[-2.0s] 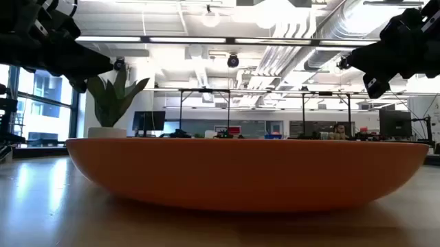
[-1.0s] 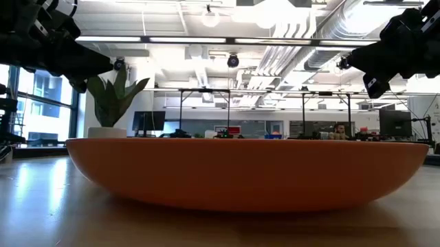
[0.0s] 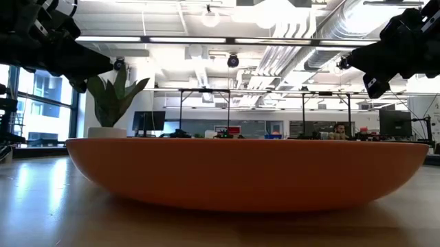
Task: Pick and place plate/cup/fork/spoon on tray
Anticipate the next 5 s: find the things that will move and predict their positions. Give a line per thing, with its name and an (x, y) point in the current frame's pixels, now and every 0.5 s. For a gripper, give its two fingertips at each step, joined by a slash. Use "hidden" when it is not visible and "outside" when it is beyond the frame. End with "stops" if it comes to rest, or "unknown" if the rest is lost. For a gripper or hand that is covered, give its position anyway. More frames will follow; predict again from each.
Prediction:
robot's left gripper: (113, 67)/(110, 63) (113, 67)/(110, 63) (113, 67)/(110, 63) (113, 65)/(111, 59) (114, 68)/(113, 60) (115, 72)/(115, 62) (119, 56)/(117, 42) (114, 5)/outside outside outside (71, 14)/(80, 2)
robot's right gripper: (352, 56)/(348, 63) (352, 56)/(348, 63) (352, 56)/(348, 63) (352, 56)/(348, 63) (352, 57)/(348, 63) (352, 57)/(348, 63) (344, 50)/(342, 58) (341, 50)/(339, 57) (340, 50)/(338, 58) (341, 41)/(340, 49) (341, 41)/(340, 49)

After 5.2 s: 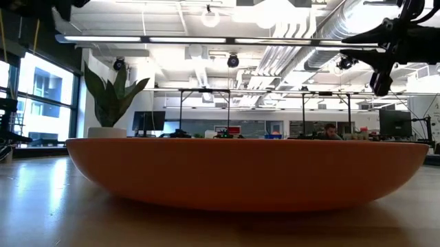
robot's left gripper: (54, 32)/(65, 24) (20, 43)/(33, 39) outside outside outside outside outside outside outside outside (88, 107)/(89, 107)

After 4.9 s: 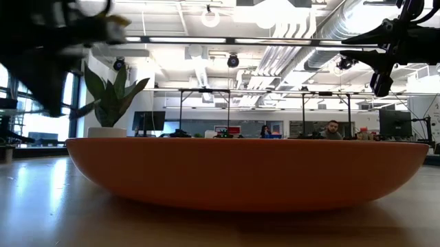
grey utensil: (22, 113) (106, 106) (152, 114) (156, 120) hidden hidden hidden hidden hidden hidden hidden
robot's left gripper: (63, 114)/(63, 114) (145, 102)/(145, 102) (168, 110)/(168, 110) (166, 125)/(167, 125) (165, 143)/(166, 143) (160, 154)/(161, 154) (160, 156)/(161, 156) (157, 156)/(163, 156) (159, 149)/(165, 149) (171, 116)/(177, 114) (171, 64)/(176, 60)
robot's right gripper: (341, 45)/(340, 53) (341, 45)/(339, 53) (341, 57)/(340, 64) (339, 60)/(339, 68) (339, 63)/(339, 70) (339, 63)/(339, 70) (339, 64)/(339, 71) (339, 64)/(339, 71) (339, 64)/(339, 71) (339, 44)/(338, 51) (351, 8)/(348, 15)

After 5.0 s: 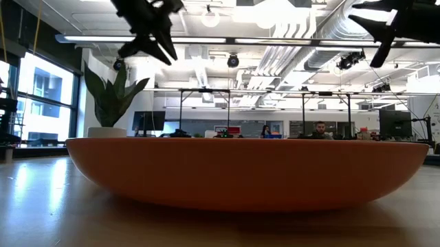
orange plate: (247, 174) (247, 174) (247, 174) (247, 174) (247, 174) (247, 174) (247, 174) (247, 174) (251, 174) (270, 174) (263, 162)
robot's left gripper: (171, 64)/(176, 60) (165, 46)/(169, 42) (154, 52)/(158, 48) stops
robot's right gripper: (351, 8)/(348, 15) outside outside/(307, 4) (290, 24)/(291, 38) (289, 71)/(292, 86) (272, 78)/(275, 91) (263, 116)/(266, 122) (275, 134)/(277, 137) (278, 148)/(280, 150) (282, 160)/(283, 161) (276, 152)/(276, 152)

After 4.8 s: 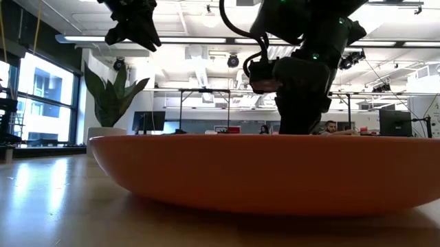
orange plate: (278, 174) (241, 145) (213, 97) (219, 103) (227, 102) (229, 110) (226, 129) (225, 141) (224, 145) stops
robot's right gripper: (281, 159)/(281, 159) (263, 130)/(263, 130) (253, 108)/(253, 108) (258, 112)/(258, 112) (264, 111)/(264, 111) (264, 114)/(264, 114) (263, 133)/(263, 133) (263, 144)/(263, 144) stops

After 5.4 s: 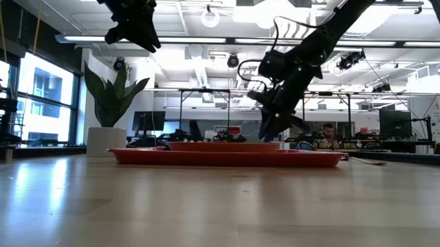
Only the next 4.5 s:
robot's left gripper: (155, 52)/(159, 49) (155, 52)/(159, 49) (155, 53)/(159, 49) (154, 54)/(160, 48) (154, 54)/(160, 48) (160, 49)/(166, 42) (169, 36)/(175, 25) (170, 30)/(175, 19) stops
robot's right gripper: (260, 140)/(264, 142) (255, 115)/(259, 118) (251, 79)/(254, 83) (252, 63)/(255, 69) (304, 74)/(306, 80) (337, 63)/(338, 69) (376, 46)/(375, 51) outside outside outside

